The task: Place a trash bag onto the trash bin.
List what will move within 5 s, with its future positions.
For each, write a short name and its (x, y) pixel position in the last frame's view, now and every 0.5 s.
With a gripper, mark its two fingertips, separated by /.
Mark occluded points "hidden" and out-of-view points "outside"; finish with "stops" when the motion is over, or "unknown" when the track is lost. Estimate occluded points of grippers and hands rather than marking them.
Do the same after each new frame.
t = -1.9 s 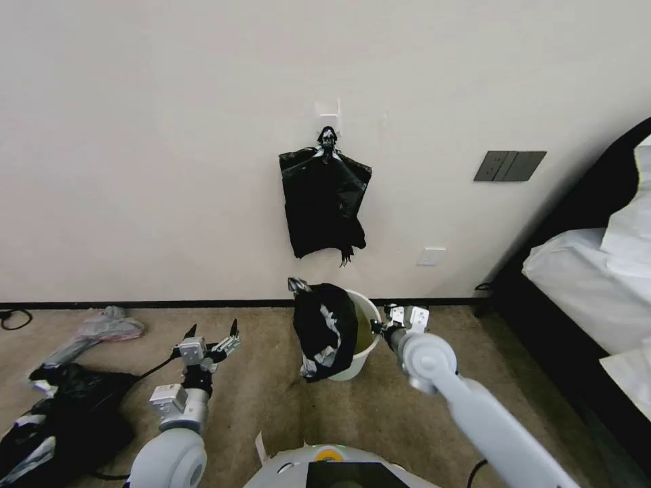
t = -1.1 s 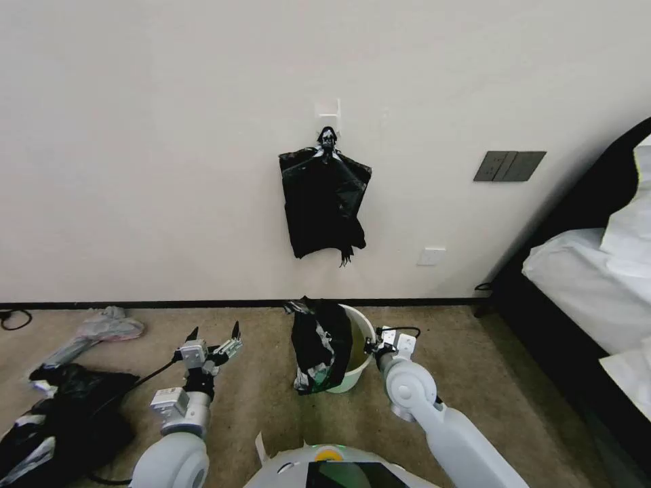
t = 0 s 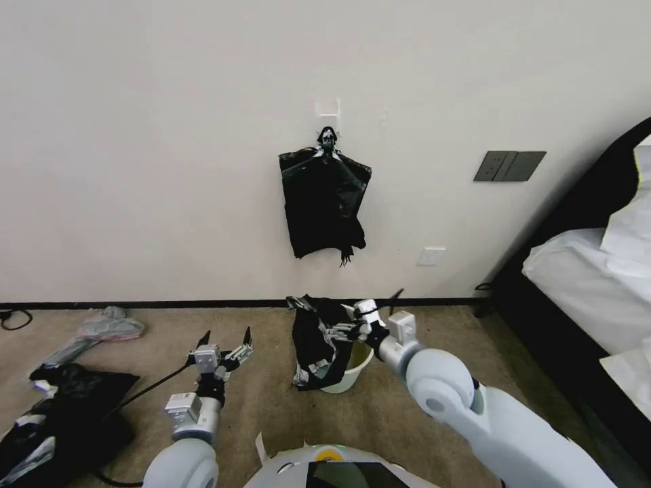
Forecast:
robot's left gripper: (210, 332)/(249, 327) (225, 327)/(262, 325) (235, 325)/(272, 324) (249, 329)/(284, 332) (280, 328)/(311, 331) (289, 330)/(319, 332) (295, 328)/(316, 328) (305, 333)/(310, 333) (298, 337)/(298, 337) (289, 332)/(289, 332) (292, 332)/(292, 332)
robot's right gripper: (356, 306)/(325, 318) (343, 316)/(316, 330) (342, 327)/(331, 334) (335, 330)/(335, 330) (336, 330)/(336, 330) (338, 329)/(338, 329) (339, 329)/(339, 329) (343, 328)/(343, 328) (345, 322)/(345, 322) (356, 309)/(355, 309) (366, 304)/(366, 304)

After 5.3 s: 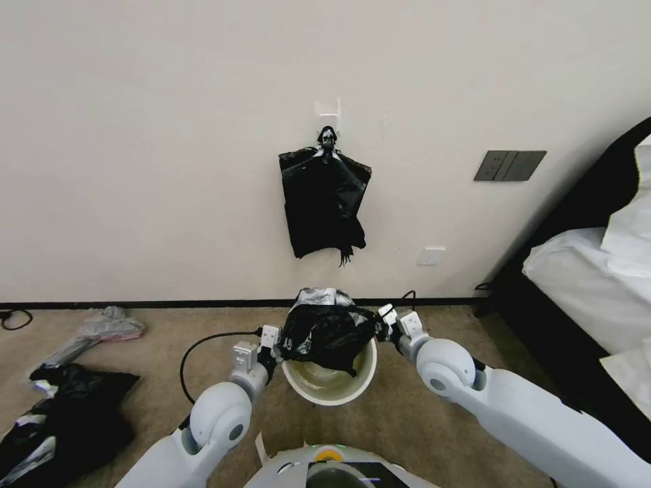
black trash bag: (327, 331) (323, 328) (319, 324) (320, 327) (321, 329) (323, 332) (323, 330) (318, 321) stops
white trash bin: (329, 354) (324, 346) (319, 339) (320, 341) (321, 344) (323, 347) (322, 345) (317, 333) (313, 327) stops
robot's left gripper: (293, 328)/(294, 328) (287, 322)/(287, 322) (284, 320)/(285, 320) (279, 317)/(279, 317) (285, 321)/(286, 321) (289, 323)/(290, 323) (289, 321)/(289, 321) (281, 317)/(282, 317) (275, 310)/(275, 310) (279, 311)/(279, 311) (281, 310)/(282, 310)
robot's right gripper: (373, 317)/(373, 317) (377, 329)/(377, 329) (371, 333)/(369, 334) (390, 311)/(369, 318) (362, 314)/(332, 325) (355, 329)/(339, 336) (350, 335)/(350, 335) (351, 332)/(351, 332) (347, 352)/(347, 352) (333, 363)/(333, 363) (321, 368)/(321, 368)

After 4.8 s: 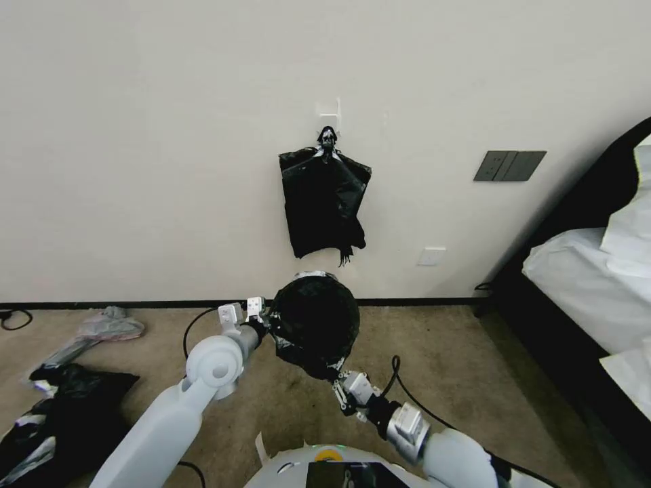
robot's left gripper: (279, 311)/(280, 311) (280, 311)/(280, 311) (286, 310)/(286, 310) (288, 310)/(288, 310) (287, 312)/(287, 312) (282, 309)/(282, 309) (277, 309)/(277, 309) (285, 320)/(285, 320) stops
robot's right gripper: (324, 363)/(324, 363) (319, 371)/(319, 371) (315, 370)/(315, 370) (318, 369)/(318, 369) (324, 367)/(324, 367) (332, 365)/(324, 377) (354, 353)/(327, 374) (346, 331)/(335, 336) (325, 325)/(325, 325) (313, 327)/(313, 327) (314, 328)/(314, 328)

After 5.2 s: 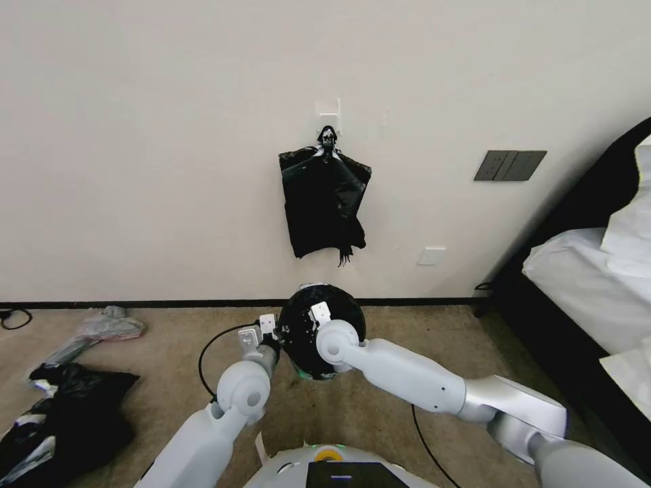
black trash bag: (321, 331) (323, 331) (325, 330) (325, 330) (324, 333) (322, 338) (324, 344) stops
white trash bin: (321, 332) (323, 332) (325, 331) (325, 331) (324, 334) (322, 340) (324, 346) stops
robot's left gripper: (288, 321)/(288, 321) (287, 322)/(288, 322) (288, 321)/(288, 321) (288, 321)/(288, 321) (287, 324)/(287, 324) (286, 331)/(286, 331) (295, 339)/(296, 339) (293, 342)/(301, 340) (262, 326)/(288, 324) (235, 313)/(269, 314) (218, 322)/(256, 321)
robot's right gripper: (314, 329)/(314, 329) (312, 330)/(312, 330) (317, 331)/(317, 331) (318, 331)/(318, 331) (316, 328)/(314, 329) (327, 320)/(308, 327) (348, 324)/(318, 335) (353, 325)/(322, 335) (367, 310)/(336, 318) (411, 299)/(376, 302) (413, 312)/(374, 318)

